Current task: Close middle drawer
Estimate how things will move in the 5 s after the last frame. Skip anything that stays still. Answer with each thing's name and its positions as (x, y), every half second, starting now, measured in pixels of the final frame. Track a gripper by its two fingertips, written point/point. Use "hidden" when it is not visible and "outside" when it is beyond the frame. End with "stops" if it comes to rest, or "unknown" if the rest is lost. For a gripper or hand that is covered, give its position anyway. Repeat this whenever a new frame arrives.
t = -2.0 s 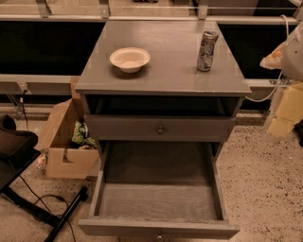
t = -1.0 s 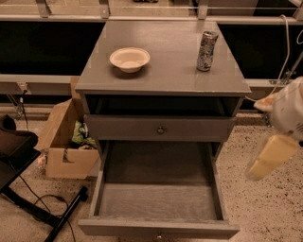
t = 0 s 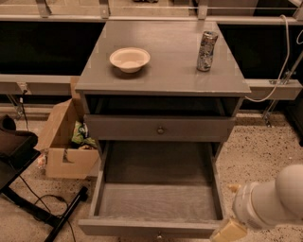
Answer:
gray wooden drawer with round knob: (159, 190) (159, 190) (159, 190) (159, 190) (159, 190) (159, 190) (159, 190) (159, 188) (158, 183) (158, 177) (158, 174)
robot gripper: (229, 187)/(212, 240) (211, 220)/(204, 240) (205, 232)/(203, 239) (200, 237)/(200, 240) (193, 240)/(193, 240) (185, 240)/(186, 240) (175, 240)/(176, 240) (171, 240)/(172, 240) (167, 239)/(168, 240) (162, 235)/(164, 239) (160, 232)/(162, 235)

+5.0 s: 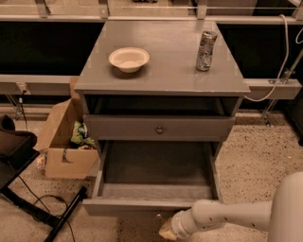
gray wooden drawer with round knob: (158, 174) (159, 162) (159, 151) (159, 150) (159, 148) (159, 145) (159, 142) (159, 139) (159, 136) stops
robot gripper: (160, 232)/(162, 235) (157, 224)/(160, 227) (150, 207)/(152, 210) (151, 205)/(154, 209) (152, 199)/(155, 202) (154, 190)/(157, 194) (156, 182)/(159, 185) (158, 176)/(160, 180) (159, 171)/(162, 174) (160, 167)/(163, 170) (160, 167)/(163, 170)

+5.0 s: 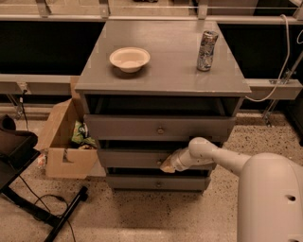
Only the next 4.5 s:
robot gripper: (160, 167)/(163, 170) (160, 167)/(163, 170) (160, 167)/(163, 170) (160, 167)/(163, 170) (160, 167)/(163, 170) (160, 167)/(163, 170) (160, 167)/(163, 170) (162, 169)/(165, 172) (167, 174)/(170, 177) (170, 178)/(174, 181)

